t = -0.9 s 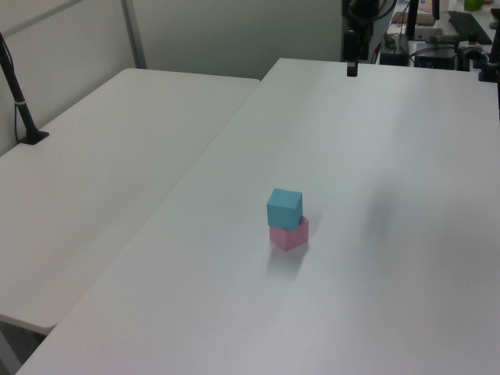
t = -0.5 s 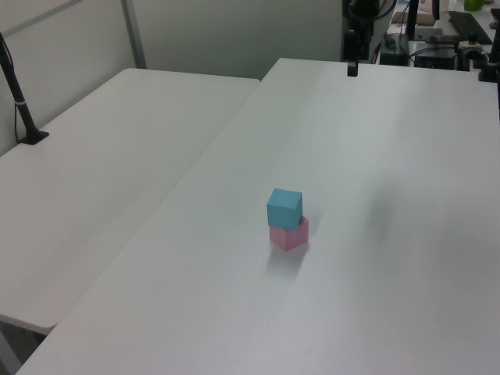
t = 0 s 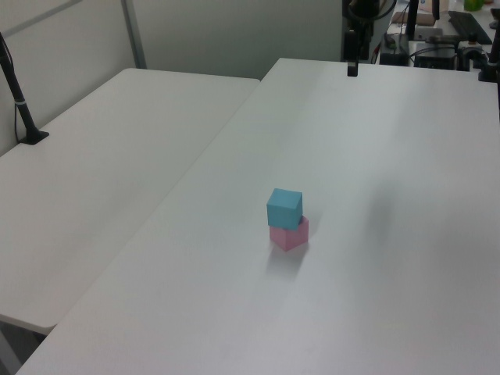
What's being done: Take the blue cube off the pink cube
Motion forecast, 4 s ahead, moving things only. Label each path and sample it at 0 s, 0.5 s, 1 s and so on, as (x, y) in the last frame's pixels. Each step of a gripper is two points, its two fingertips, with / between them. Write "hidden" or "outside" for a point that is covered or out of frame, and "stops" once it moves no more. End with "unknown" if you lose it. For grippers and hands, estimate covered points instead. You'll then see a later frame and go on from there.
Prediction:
blue cube: (285, 209) (285, 209) (285, 209) (285, 209) (283, 203) (297, 159) (311, 152) (316, 157) (316, 157)
gripper: (362, 62)/(352, 78) (353, 78)/(345, 93) (321, 133)/(312, 151) (297, 197)/(283, 218) (287, 198)/(279, 213) (298, 156)/(294, 168) (313, 145)/(309, 158) (318, 114)/(312, 132) (365, 48)/(359, 64)

